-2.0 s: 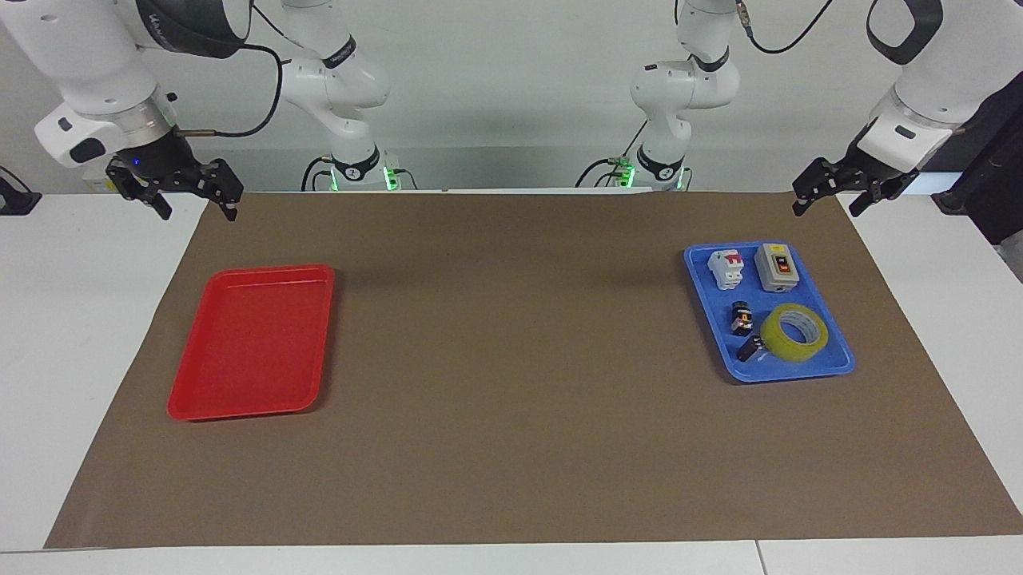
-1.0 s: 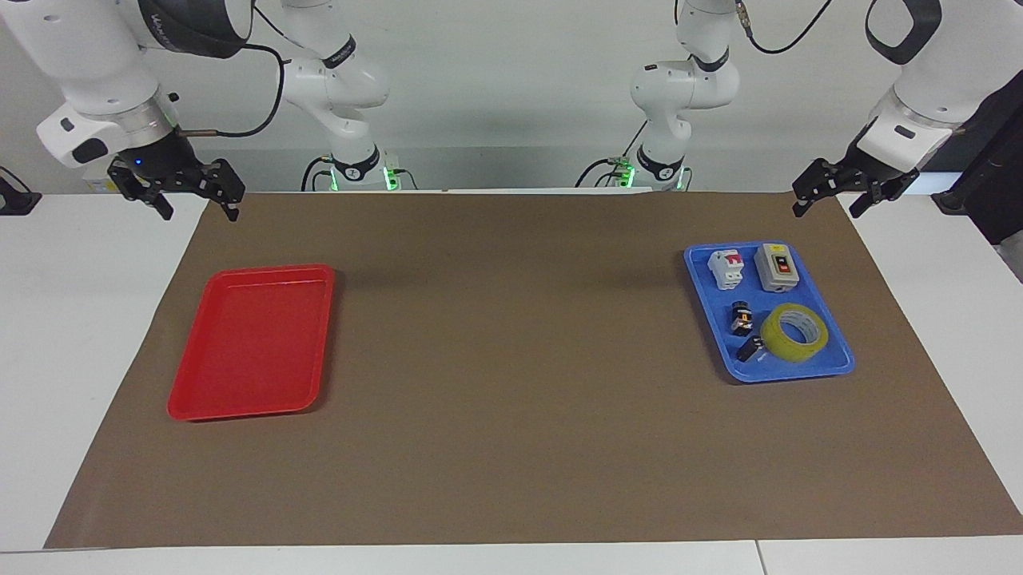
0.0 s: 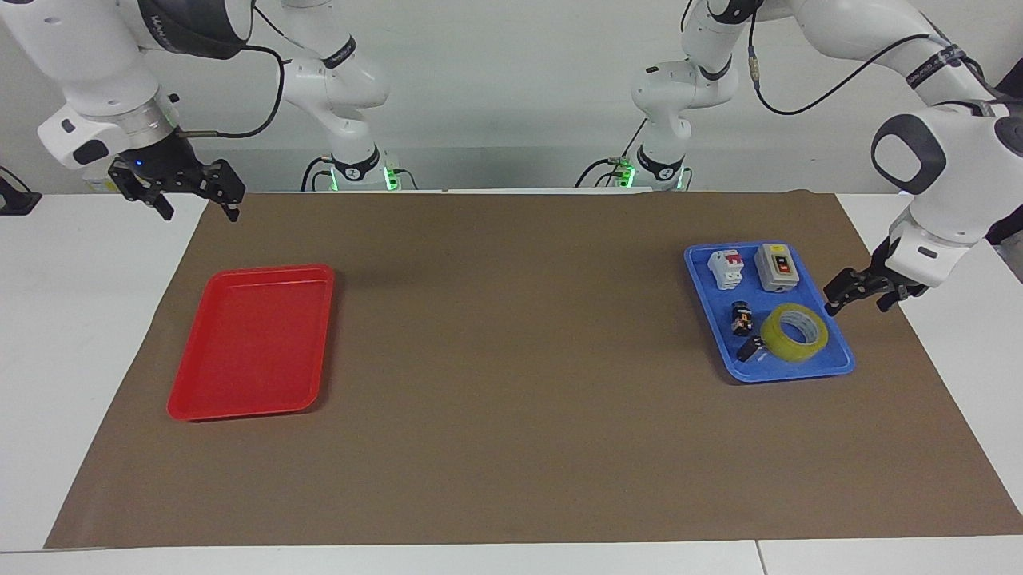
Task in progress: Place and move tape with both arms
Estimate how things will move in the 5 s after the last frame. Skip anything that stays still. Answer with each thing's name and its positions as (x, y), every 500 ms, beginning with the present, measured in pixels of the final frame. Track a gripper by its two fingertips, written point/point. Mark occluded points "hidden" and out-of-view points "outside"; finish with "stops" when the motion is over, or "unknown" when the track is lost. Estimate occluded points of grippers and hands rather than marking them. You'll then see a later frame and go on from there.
yellow tape roll: (794, 332) (794, 332) (794, 332) (794, 332) (796, 326) (803, 303) (725, 303) (587, 316) (521, 315) stops
robot's left gripper: (837, 312)/(885, 307) (825, 335)/(866, 327) (812, 335)/(848, 327) (801, 335)/(835, 328) (810, 333)/(819, 332) (823, 310)/(832, 308) (749, 300)/(759, 298) (604, 315)/(613, 313) (537, 315)/(546, 313) (527, 317)/(554, 313) (615, 288)/(661, 281)
robot's right gripper: (171, 215)/(232, 216) (171, 215)/(232, 216) (171, 215)/(232, 216) (171, 215)/(232, 216) (171, 215)/(232, 216) (171, 215)/(232, 216) (171, 215)/(232, 216) (171, 215)/(232, 216) (171, 215)/(232, 216) (171, 215)/(232, 216) (208, 220)/(269, 217)

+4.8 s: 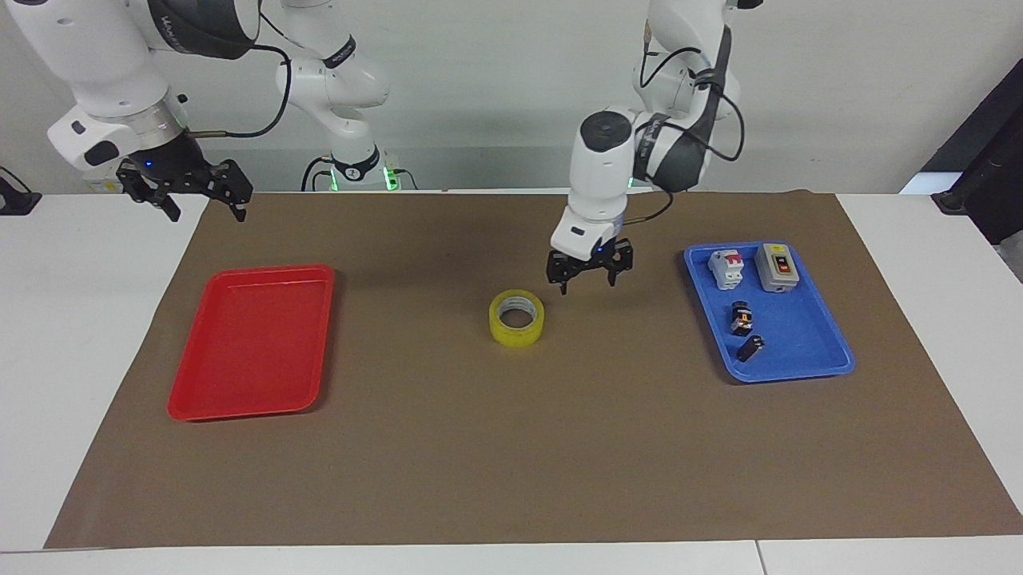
yellow tape roll: (516, 318) (516, 318) (516, 318) (516, 318) (516, 318) (513, 318) (453, 322) (293, 315) (276, 317) (263, 320) (264, 321)
robot's left gripper: (562, 295)/(606, 286) (679, 282)/(726, 273) (787, 249)/(835, 243) (835, 210)/(887, 208) (816, 211)/(867, 211) (797, 212)/(850, 212) stops
robot's right gripper: (177, 216)/(239, 216) (284, 231)/(343, 224) (441, 288)/(492, 280) (483, 312)/(528, 304) (474, 321)/(516, 313) (481, 321)/(502, 318) (424, 327)/(435, 325) (254, 323)/(267, 321) (226, 327)/(238, 324) (232, 326)/(243, 324) (224, 330)/(247, 325)

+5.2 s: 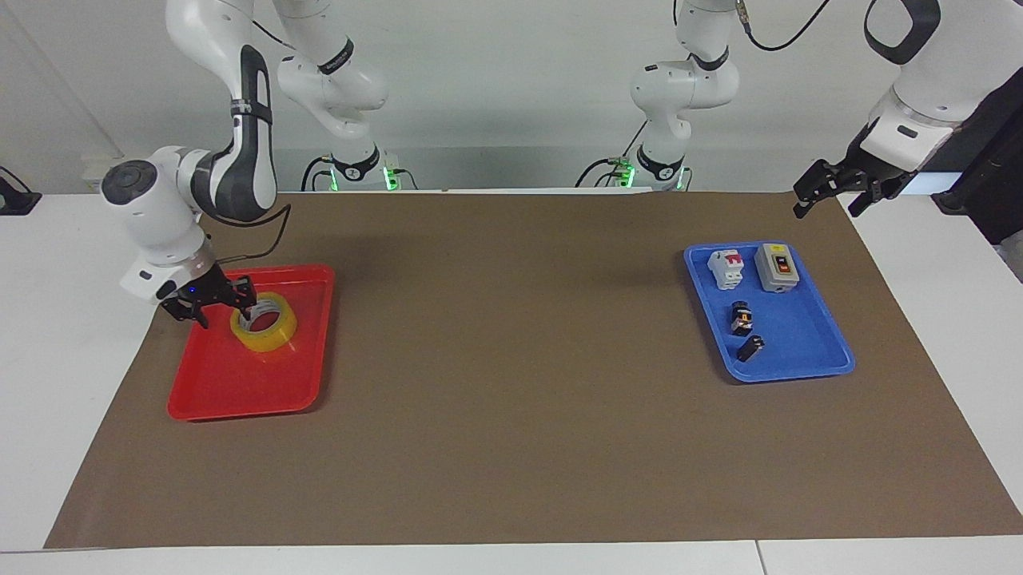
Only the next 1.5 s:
robot's right gripper: (207, 325)/(245, 318) (184, 254)/(245, 249) (171, 191)/(232, 189) (175, 205)/(237, 206)

